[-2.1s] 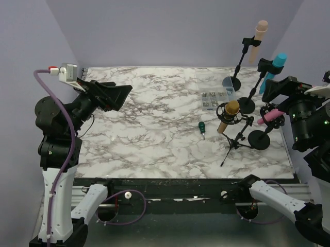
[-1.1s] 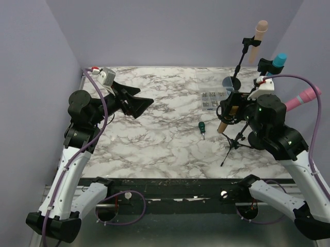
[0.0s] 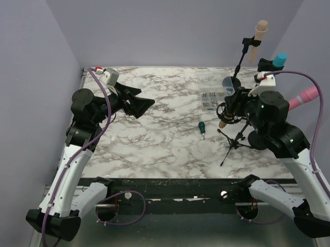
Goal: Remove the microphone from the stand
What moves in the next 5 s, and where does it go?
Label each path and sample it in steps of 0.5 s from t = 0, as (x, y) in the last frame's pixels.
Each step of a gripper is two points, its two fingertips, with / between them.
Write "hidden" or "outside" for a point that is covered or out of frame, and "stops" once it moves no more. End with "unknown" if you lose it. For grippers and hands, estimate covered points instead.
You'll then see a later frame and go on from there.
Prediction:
gold microphone: (231, 110) (249, 91) (247, 82) (210, 106) (181, 124) (182, 122) (182, 122) hidden (155, 120) (139, 106) (134, 94)
robot's left gripper: (141, 90)/(154, 99) (141, 90)/(154, 99) (142, 90)/(155, 99) (143, 92)/(157, 99) (157, 120)/(168, 129) (164, 121)/(180, 133) (175, 121)/(182, 126) (171, 122)/(177, 127) (145, 124)/(151, 125) (138, 107)/(143, 106) (130, 101)/(135, 100)
robot's right gripper: (228, 97)/(240, 97) (249, 74)/(263, 74) (251, 66)/(263, 66) (188, 94)/(195, 94) (182, 106)/(187, 106) (182, 104)/(187, 105) (183, 103)/(187, 104) (183, 104)/(190, 105) (196, 99)/(207, 99) (199, 100)/(211, 100) (210, 98)/(224, 98)

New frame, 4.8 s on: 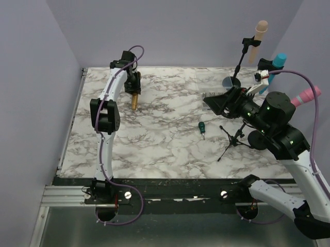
gold microphone: (136, 92) (131, 98) (130, 100) stops
robot's left gripper: (134, 94)/(139, 93) (129, 101)/(134, 100) (127, 101)/(134, 100) (125, 102)/(136, 100) (130, 81)/(146, 80) (154, 98)/(169, 103) (155, 94)/(170, 102) (157, 96)/(172, 104) stops
robot's right gripper: (206, 98)/(219, 98) (208, 99)/(223, 99) (211, 99)/(225, 99) (212, 99)/(226, 100) (215, 104)/(233, 106) (242, 112)/(262, 119) (237, 125)/(254, 134) (242, 116)/(256, 123) (243, 116)/(254, 119) (247, 113)/(253, 115) (249, 112)/(254, 113)

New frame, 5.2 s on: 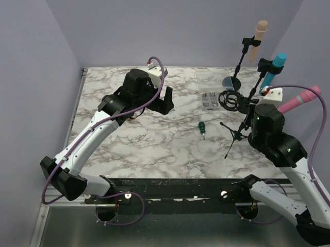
black tripod stand with ring mount: (237, 118) (213, 111) (183, 102) (174, 99) stops
robot's left gripper: (158, 98)/(174, 106) (149, 95)/(167, 103) (126, 90)/(147, 94) (124, 88)/(145, 92) (123, 87)/(145, 91) (124, 88)/(146, 91) (126, 88)/(148, 92) stops
robot's right gripper: (251, 108)/(256, 109) (228, 97)/(232, 96) (194, 86)/(198, 85) (183, 86)/(187, 85) (178, 89)/(191, 88) (188, 91)/(208, 89) (192, 108)/(210, 108) (181, 102)/(187, 111) (181, 102)/(182, 107) (183, 101)/(184, 106) (183, 102)/(183, 105)

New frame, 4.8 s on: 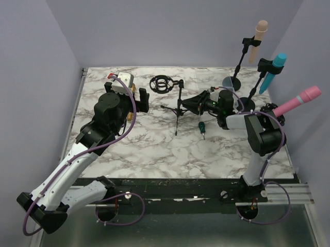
black tripod stand with ring mount: (172, 98) (172, 98) (172, 98) (168, 98) (167, 98) (167, 98) (168, 98) (168, 98) (168, 98) (168, 105) (169, 108)
robot's right gripper: (183, 102)/(183, 105) (183, 102)/(183, 105) (184, 102)/(184, 103) (180, 103)/(182, 103) (178, 105)/(181, 103) (178, 106)/(181, 104) (175, 108)/(190, 101) (177, 88)/(195, 83) (166, 74)/(186, 70) (168, 86)/(187, 82) (175, 94)/(192, 91)

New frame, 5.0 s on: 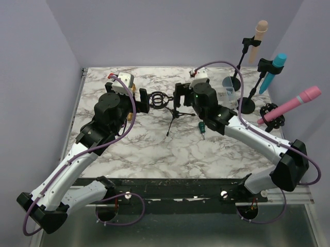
black tripod stand with ring mount: (169, 108) (169, 108) (170, 103) (172, 89) (174, 75) (174, 69) (174, 64) stops
robot's right gripper: (174, 93)/(192, 90) (169, 130)/(184, 129) (165, 128)/(176, 129) (169, 122)/(170, 122) (175, 94)/(176, 94) (173, 88)/(179, 88) (175, 86)/(192, 86) (214, 80)/(236, 83) (251, 101)/(272, 112) (270, 96)/(290, 109) (282, 93)/(299, 107)

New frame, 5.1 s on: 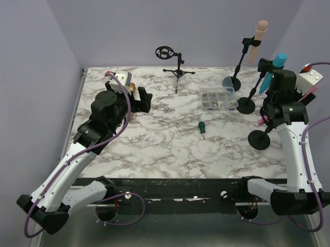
pink microphone: (290, 104) (289, 104) (295, 96) (301, 65) (239, 86) (178, 108) (144, 107) (145, 102) (143, 101) (141, 101) (140, 101)
robot's left gripper: (131, 90)/(151, 94) (131, 90)/(152, 94) (132, 90)/(152, 94) (132, 90)/(152, 94) (130, 90)/(151, 93) (119, 89)/(141, 91) stops
robot's right gripper: (282, 92)/(297, 105) (283, 98)/(292, 106) (292, 90)/(299, 96) (296, 63)/(304, 69) (230, 59)/(236, 61) (163, 110)/(168, 111) (140, 104)/(145, 106) (141, 101)/(146, 103) (140, 99)/(145, 101) (139, 99)/(143, 101) (137, 100)/(141, 103)

